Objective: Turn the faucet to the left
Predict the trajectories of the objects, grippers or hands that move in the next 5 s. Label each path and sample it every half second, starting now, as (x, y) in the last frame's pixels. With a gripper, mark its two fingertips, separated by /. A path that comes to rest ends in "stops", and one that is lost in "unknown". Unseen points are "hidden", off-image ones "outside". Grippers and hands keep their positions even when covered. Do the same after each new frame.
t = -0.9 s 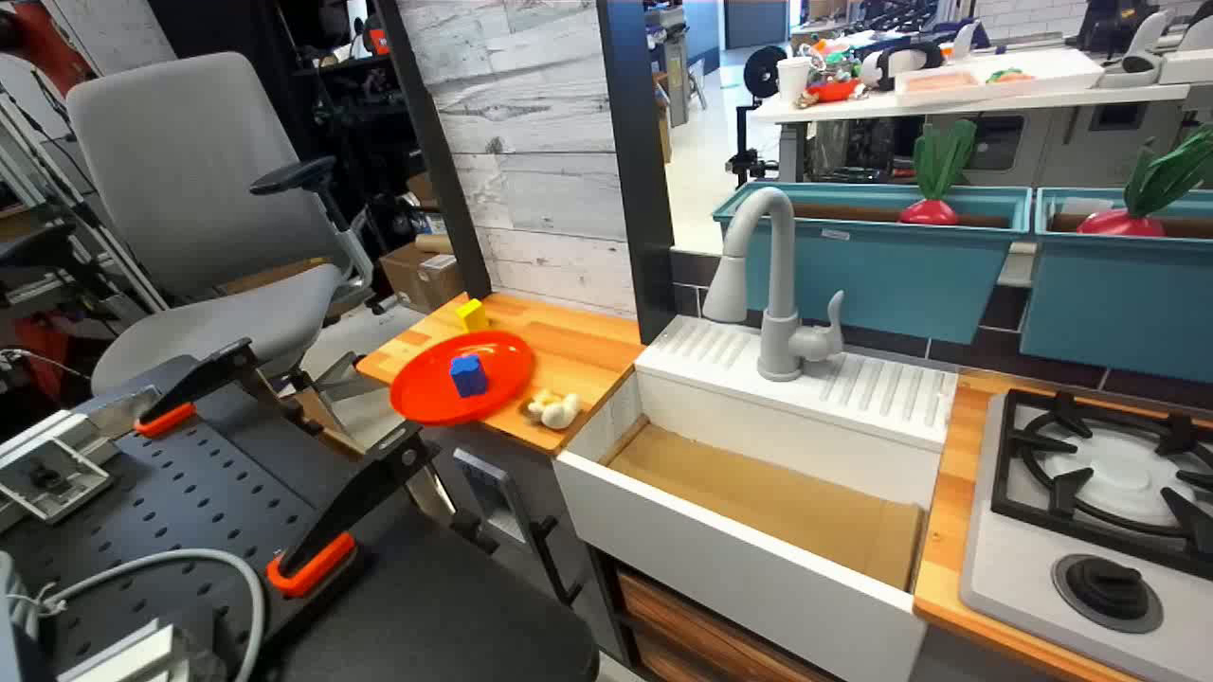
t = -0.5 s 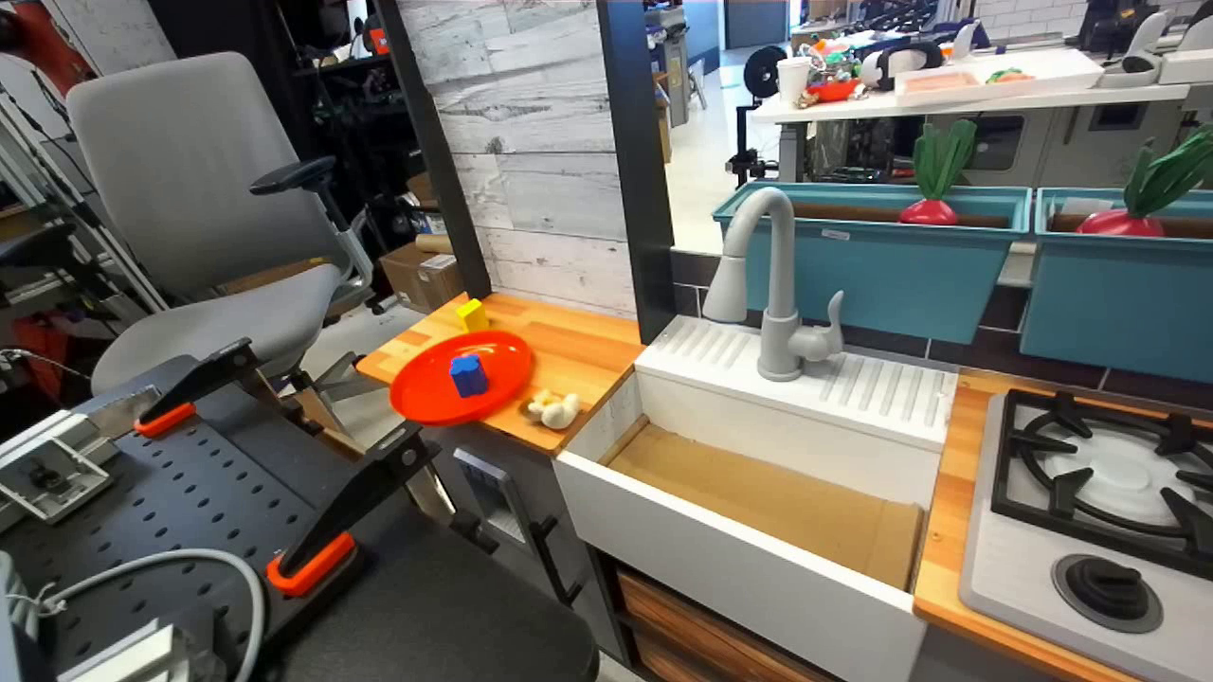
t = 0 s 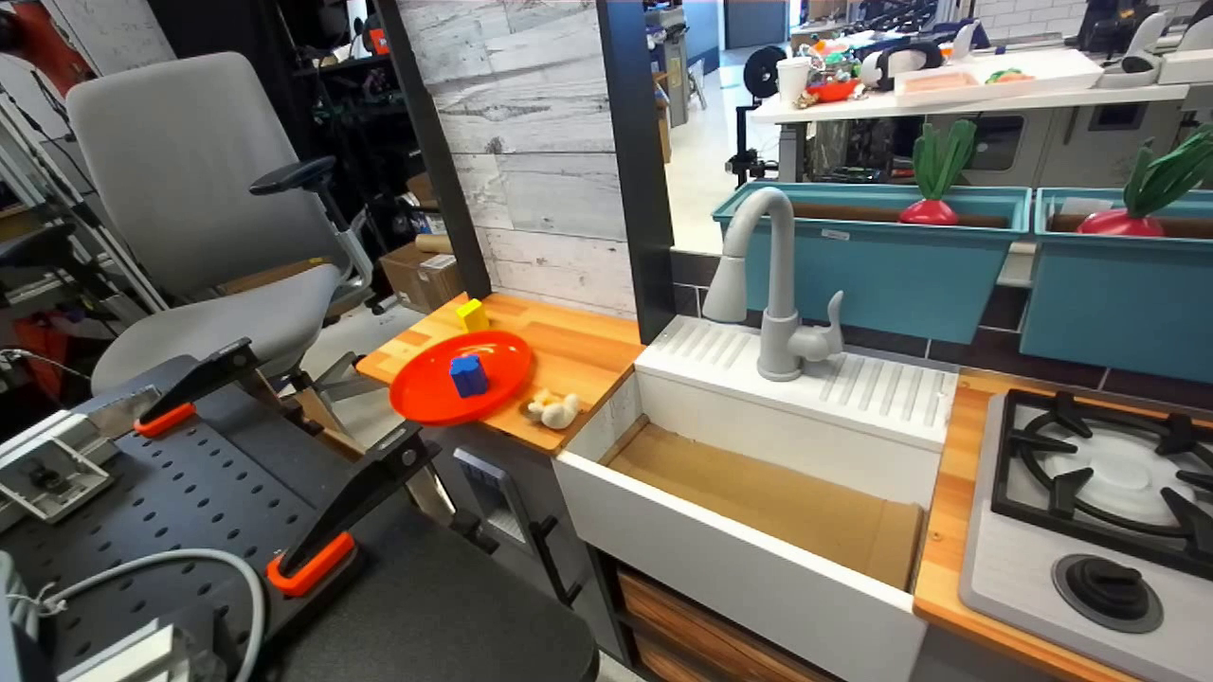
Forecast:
gripper: outside (648, 35)/(548, 50) (776, 186)/(680, 175) (813, 235)/(721, 217) (785, 244)/(706, 225) (754, 262)/(724, 253) (740, 263)/(720, 255) (706, 253)/(693, 242) (700, 245)/(691, 232) (703, 240)/(693, 226) (702, 234)/(669, 197)

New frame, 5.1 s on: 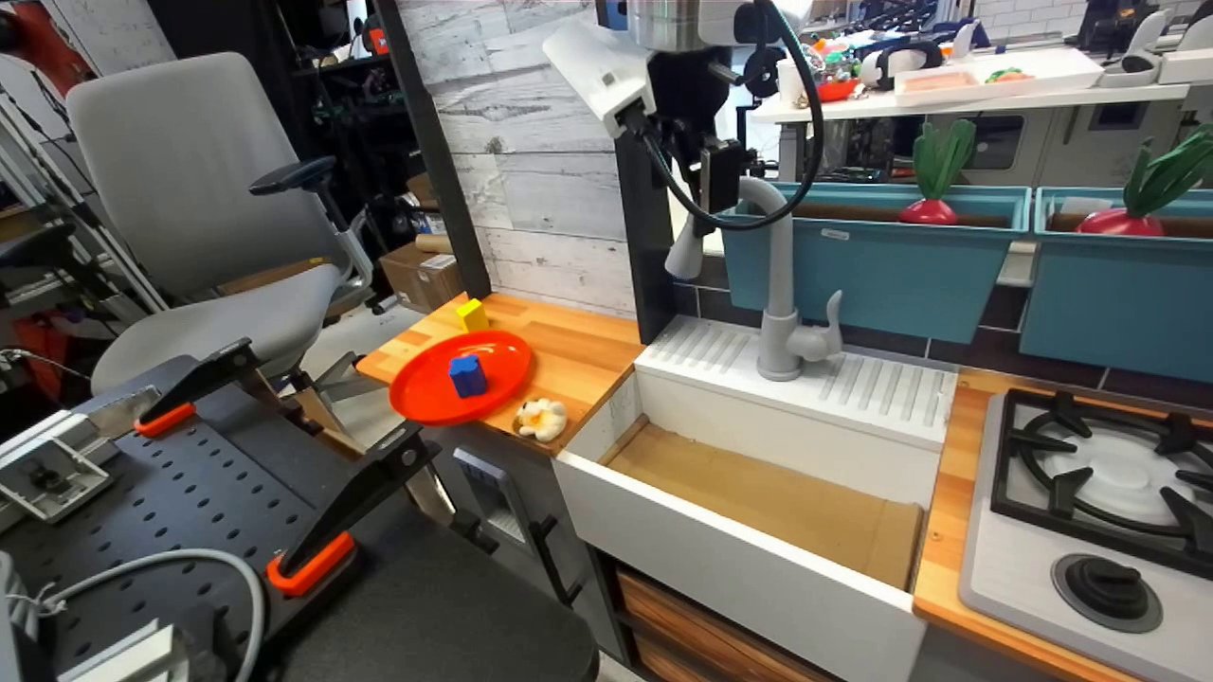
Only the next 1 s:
gripper: (702, 234)/(663, 192) (712, 245)/(664, 202) (693, 281)/(629, 238)

